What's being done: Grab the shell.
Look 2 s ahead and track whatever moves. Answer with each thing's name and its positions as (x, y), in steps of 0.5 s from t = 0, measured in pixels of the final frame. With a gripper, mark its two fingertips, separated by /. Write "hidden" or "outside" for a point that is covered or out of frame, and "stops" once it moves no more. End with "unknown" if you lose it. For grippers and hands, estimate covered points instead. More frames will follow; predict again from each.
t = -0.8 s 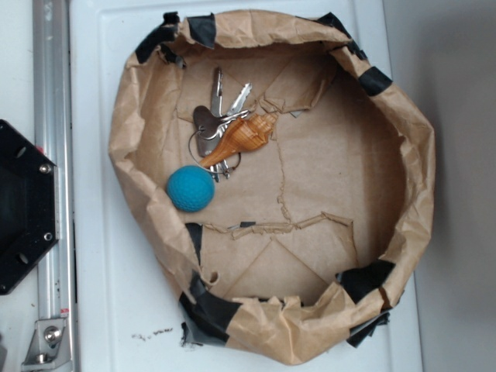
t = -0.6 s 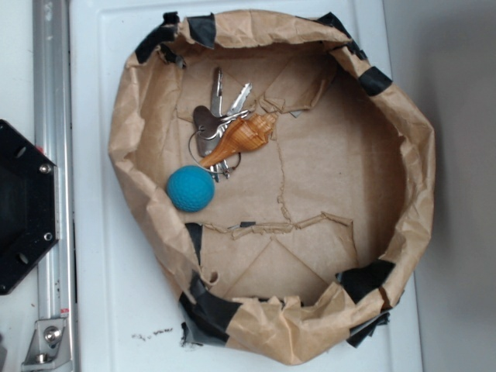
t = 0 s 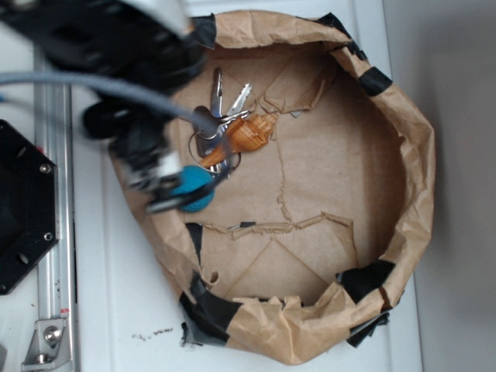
black robot gripper: (153, 181)/(133, 122) (210, 200)/(191, 131) (244, 199)/(226, 127) (246, 176)/(230, 109) (253, 172)/(236, 111)

